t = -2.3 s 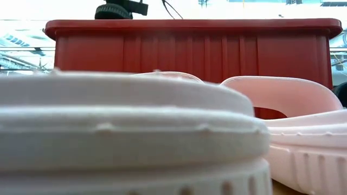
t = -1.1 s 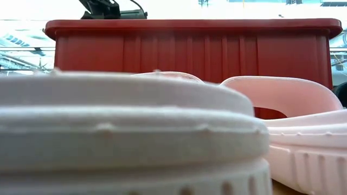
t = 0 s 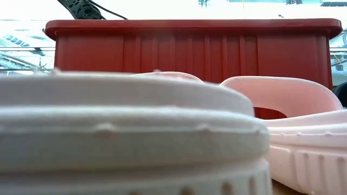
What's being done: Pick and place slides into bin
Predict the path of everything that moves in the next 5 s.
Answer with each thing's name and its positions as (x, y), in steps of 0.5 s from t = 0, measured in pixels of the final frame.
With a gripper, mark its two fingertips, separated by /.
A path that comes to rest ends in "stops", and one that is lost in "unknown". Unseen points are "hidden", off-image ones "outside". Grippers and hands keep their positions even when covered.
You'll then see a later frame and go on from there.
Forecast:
red plastic bin: (193, 77) (191, 77) (189, 76) (188, 76) (187, 76) (185, 76) stops
black robot gripper: (106, 93)/(111, 93) (100, 77)/(109, 77) (95, 66)/(107, 66) (93, 64)/(106, 64) (103, 49)/(116, 47) (113, 33)/(126, 30) (123, 18)/(136, 14) outside outside outside outside

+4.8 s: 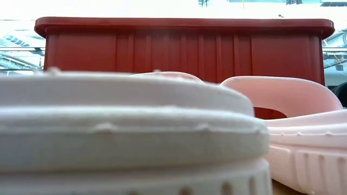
pink slide sandal: (127, 134) (127, 134) (127, 134) (127, 134) (127, 134) (127, 134) (126, 123) (124, 111) (95, 133) (92, 94) (124, 55)
black robot gripper: outside outside outside outside outside outside outside (155, 113)/(164, 106) (164, 117)/(169, 114) (159, 103)/(164, 101) outside

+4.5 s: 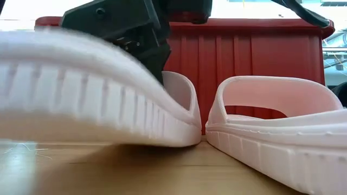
pink slide sandal: (92, 94) (124, 55) (156, 16) hidden hidden hidden hidden (149, 28) hidden hidden hidden
black robot gripper: (159, 103)/(164, 101) outside outside outside outside outside outside (151, 29)/(155, 28) (157, 46)/(161, 45) (163, 69)/(167, 68) (165, 88)/(169, 86)

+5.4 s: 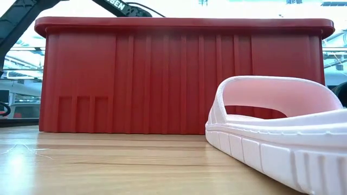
black robot gripper: (163, 98)/(166, 97) (159, 103)/(165, 101) (156, 107)/(163, 106) (154, 109)/(163, 107) (153, 109)/(164, 107) (153, 109)/(164, 107) (154, 108)/(164, 106) (154, 106)/(164, 104) (152, 107)/(162, 105) (153, 104)/(163, 102) (153, 93)/(163, 91)

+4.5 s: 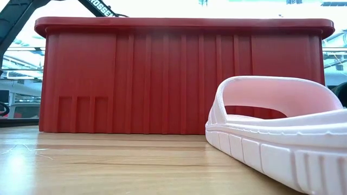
black robot gripper: (153, 104)/(163, 102) (153, 93)/(163, 91) (153, 82)/(163, 80) (153, 96)/(163, 94) (152, 104)/(163, 102) (152, 103)/(164, 101) (156, 66)/(166, 63) (154, 35)/(164, 31) outside outside outside

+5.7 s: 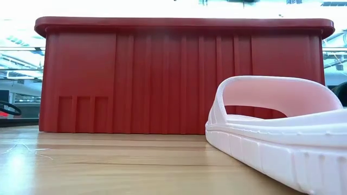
pink slide sandal: (285, 132) (285, 132) (285, 132) (285, 133) (284, 134) (280, 134) (271, 129) (270, 127) (245, 62) (233, 28) (239, 4)
black robot gripper: outside outside (261, 50)/(277, 28) (255, 67)/(268, 54) (251, 90)/(259, 84) (240, 98)/(246, 93) (239, 97)/(246, 93) (240, 94)/(247, 89) (221, 58)/(228, 54) outside outside

